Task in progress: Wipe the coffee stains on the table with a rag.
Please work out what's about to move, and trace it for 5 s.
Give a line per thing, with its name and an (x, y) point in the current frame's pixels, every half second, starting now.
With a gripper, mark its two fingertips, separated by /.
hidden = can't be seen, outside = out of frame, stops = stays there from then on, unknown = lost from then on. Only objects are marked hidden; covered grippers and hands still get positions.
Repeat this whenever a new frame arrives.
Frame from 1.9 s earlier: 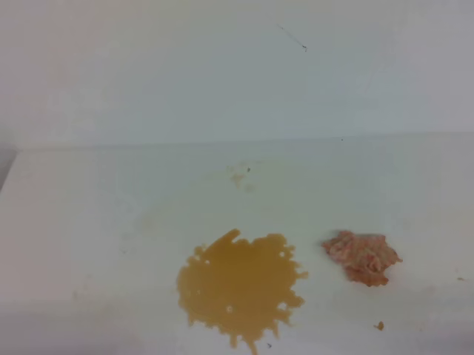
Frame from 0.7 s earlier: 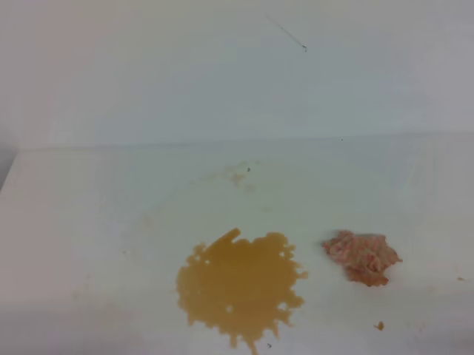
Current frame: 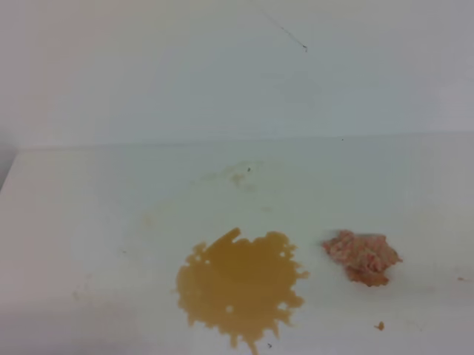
pink rag: (363, 257) (363, 257) (363, 257) (363, 257) (363, 257) (363, 257) (363, 257) (357, 258) (307, 254) (262, 243) (276, 237)
robot's right gripper: outside outside outside outside outside (398, 207)/(431, 183) (359, 236)/(396, 208) (354, 255)/(373, 242) (313, 248)/(315, 247) (253, 240)/(256, 238) (226, 208)/(228, 206)

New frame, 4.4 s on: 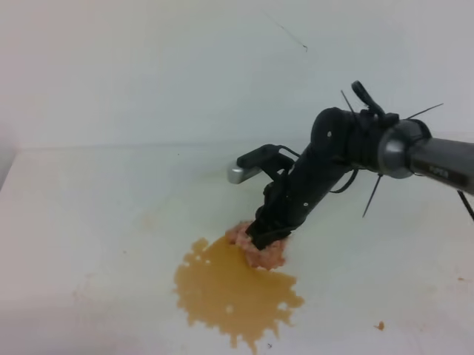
pink rag: (259, 244) (273, 238) (287, 232) (301, 226) (233, 243) (196, 261) (198, 276) (200, 284) (216, 289) (232, 290) (267, 282)
robot's right gripper: (264, 241)/(267, 239) (225, 220)/(227, 217) (273, 170)/(275, 168) (297, 216)/(299, 214) (233, 248)/(235, 246) (199, 272)/(201, 269) (207, 302)/(209, 298) (188, 275)/(191, 271) (180, 297)/(183, 294) (246, 295)/(249, 291) (275, 272)/(278, 269)

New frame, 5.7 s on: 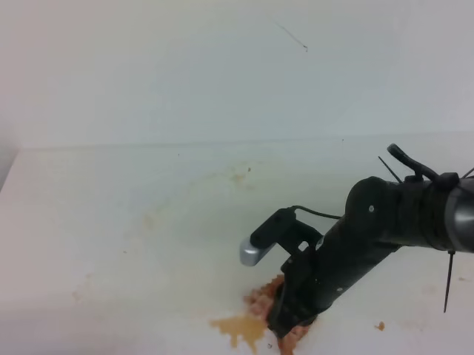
pink rag: (280, 311) (211, 300) (252, 298) (300, 281) (365, 251) (391, 245) (392, 256) (393, 264) stops
robot's right gripper: (280, 310)/(283, 306) (220, 302)/(223, 298) (255, 312)/(258, 310) (301, 243)/(304, 241) (391, 201)/(395, 199) (405, 235)/(433, 222) (410, 198)/(452, 179) outside outside outside outside

